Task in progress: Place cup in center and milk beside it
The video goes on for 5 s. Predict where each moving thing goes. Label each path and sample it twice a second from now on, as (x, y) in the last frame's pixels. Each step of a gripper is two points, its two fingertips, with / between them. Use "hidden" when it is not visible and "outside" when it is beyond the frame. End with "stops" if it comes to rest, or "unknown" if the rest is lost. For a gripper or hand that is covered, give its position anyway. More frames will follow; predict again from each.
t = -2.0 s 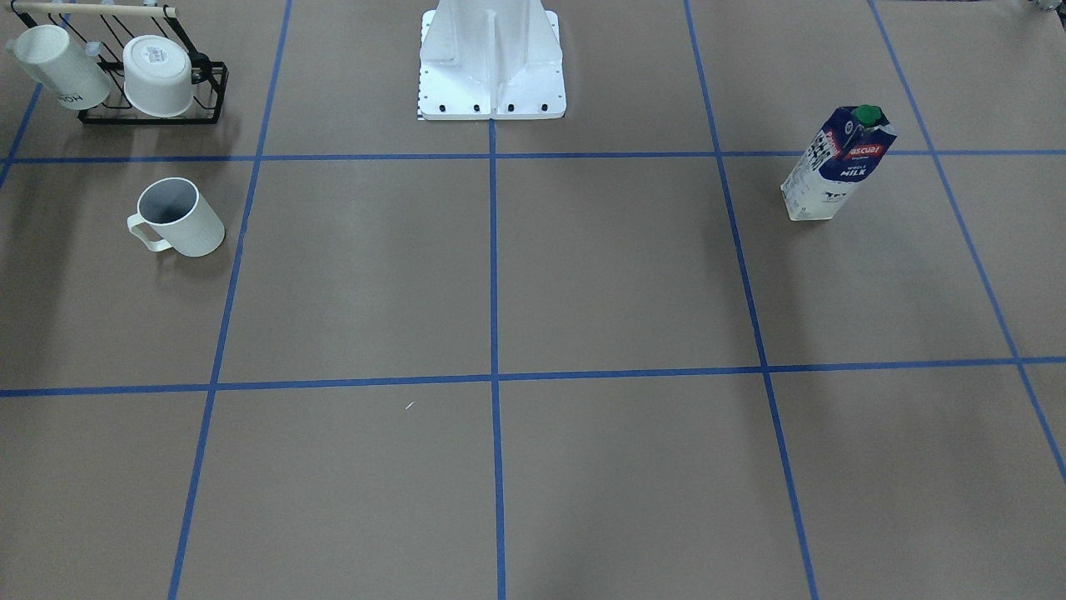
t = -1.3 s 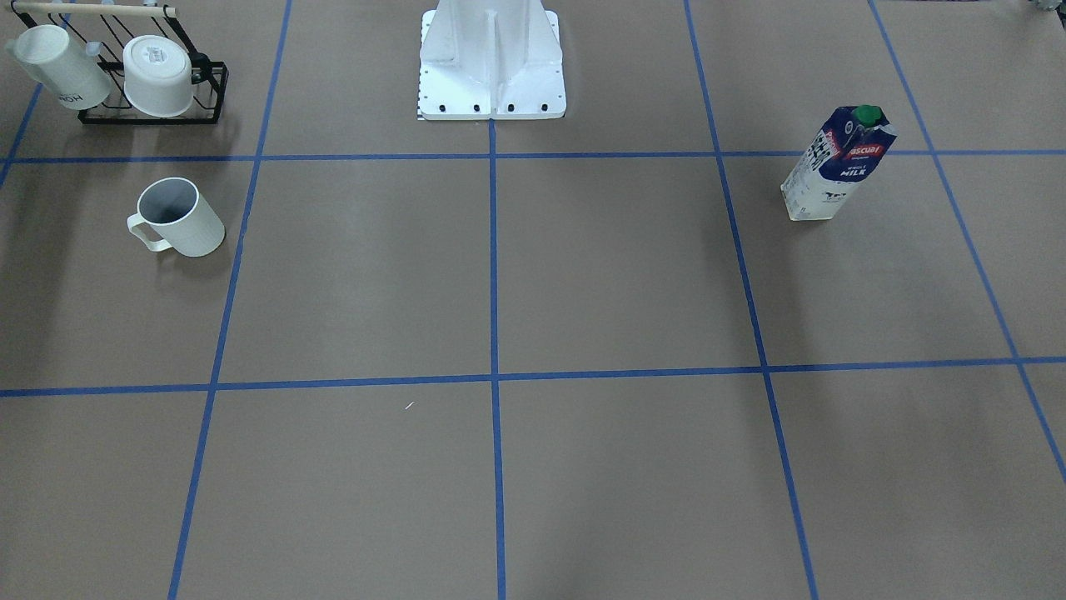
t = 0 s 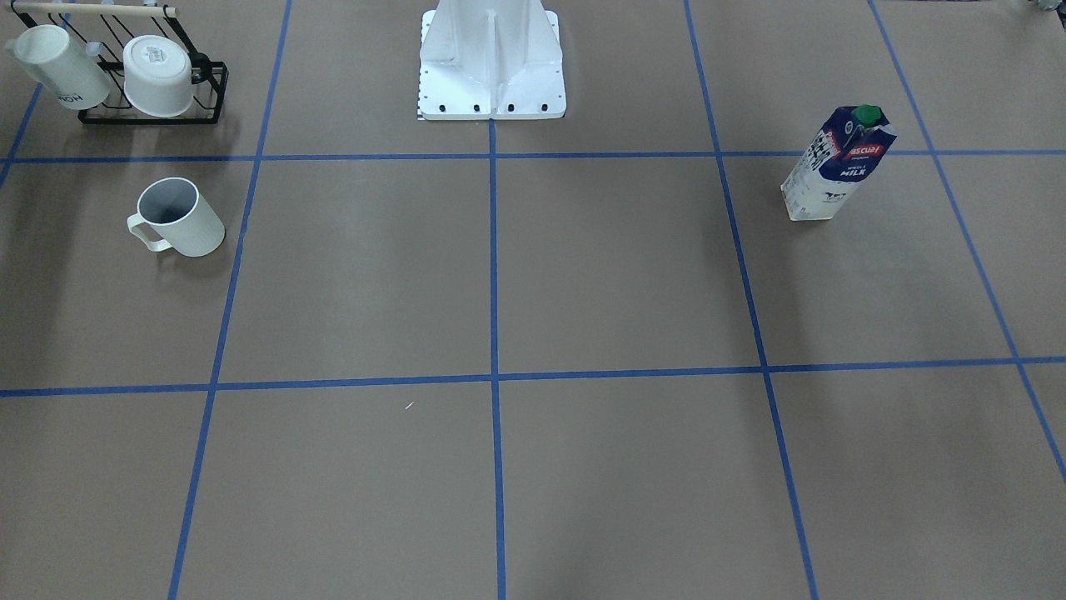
white mug with grey interior: (178, 217) (178, 217) (178, 217) (178, 217) (178, 217) (178, 217) (179, 217) (185, 218) (194, 217) (221, 214) (306, 260)
robot's right gripper: outside outside outside (44, 256)/outside (123, 215)/(60, 233) (153, 209)/(94, 220) (162, 205)/(104, 215) (176, 204)/(119, 214) (197, 211)/(169, 215) (191, 212)/(189, 212) (274, 256)/(271, 256)

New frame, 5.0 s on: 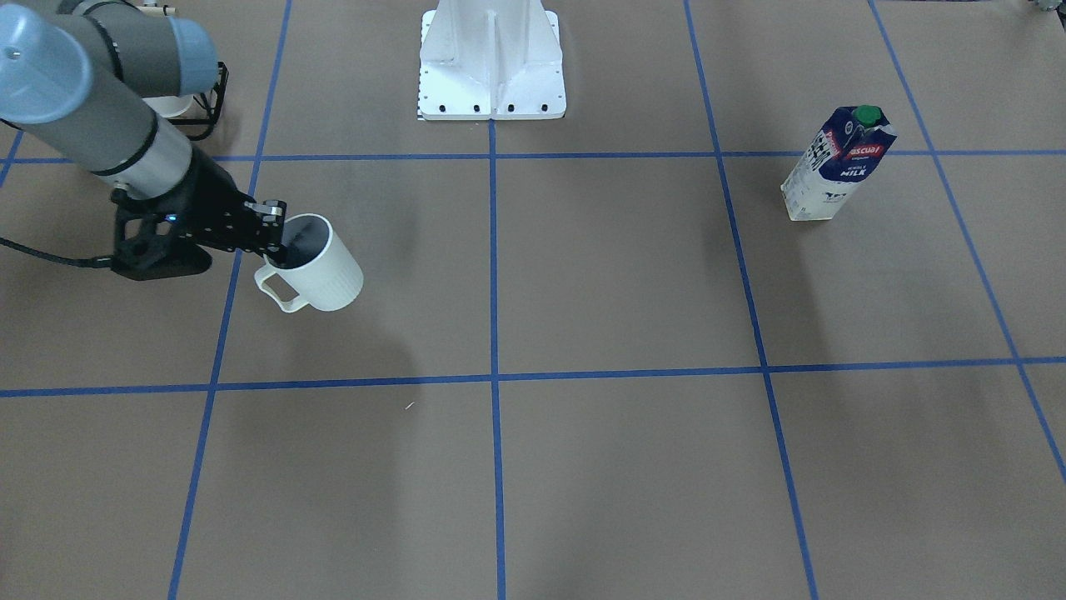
white mug with grey interior: (311, 263) (407, 309) (470, 343) (467, 352) (465, 360) stops
robot's left gripper: outside outside outside outside outside outside (1006, 180)/(951, 177) (909, 119)/(854, 121) (896, 112)/(840, 117) (892, 122)/(835, 127) (885, 132)/(829, 138)
robot's right gripper: (284, 259)/(281, 260) (402, 303)/(399, 303) (445, 343)/(441, 343) (442, 352)/(437, 352) (474, 348)/(429, 352) (427, 354)/(355, 358) (302, 354)/(230, 355) (254, 355)/(184, 354) stops

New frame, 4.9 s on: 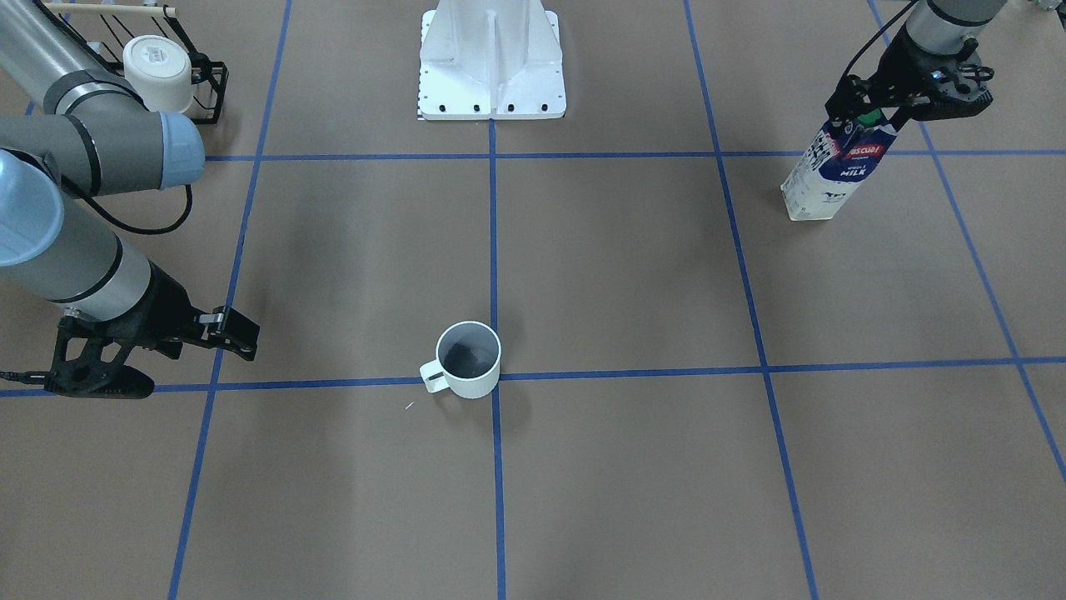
blue and white milk carton: (836, 163) (836, 163) (834, 165) (827, 170) (814, 181) (724, 256) (635, 330) (570, 332) (546, 332) stops
robot's left gripper: (888, 130)/(831, 136) (879, 136)/(825, 141) (866, 141)/(838, 143) (869, 136)/(843, 137) (839, 157)/(812, 159) (753, 220)/(722, 223) (666, 301)/(632, 303) (590, 313)/(558, 312) (562, 314)/(531, 312) (557, 321)/(522, 319) (571, 315)/(498, 312)

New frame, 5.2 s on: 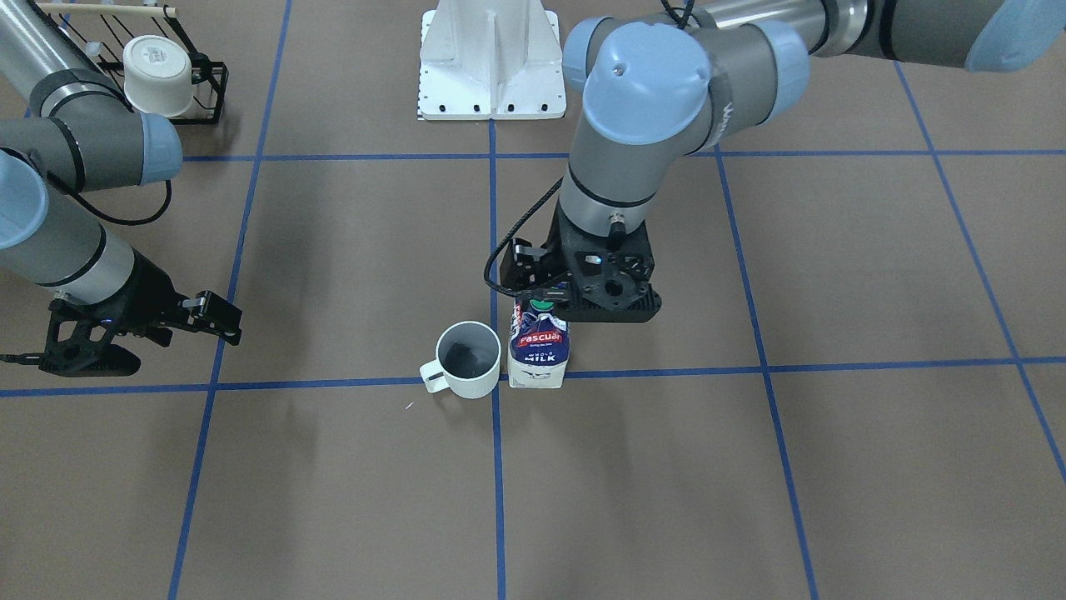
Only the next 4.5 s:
robot's left gripper: (596, 309)/(522, 307) (810, 293)/(732, 286) (1038, 277)/(957, 266) outside outside outside stops
robot's right gripper: (237, 341)/(172, 343) (170, 356)/(103, 354) outside outside outside outside outside stops

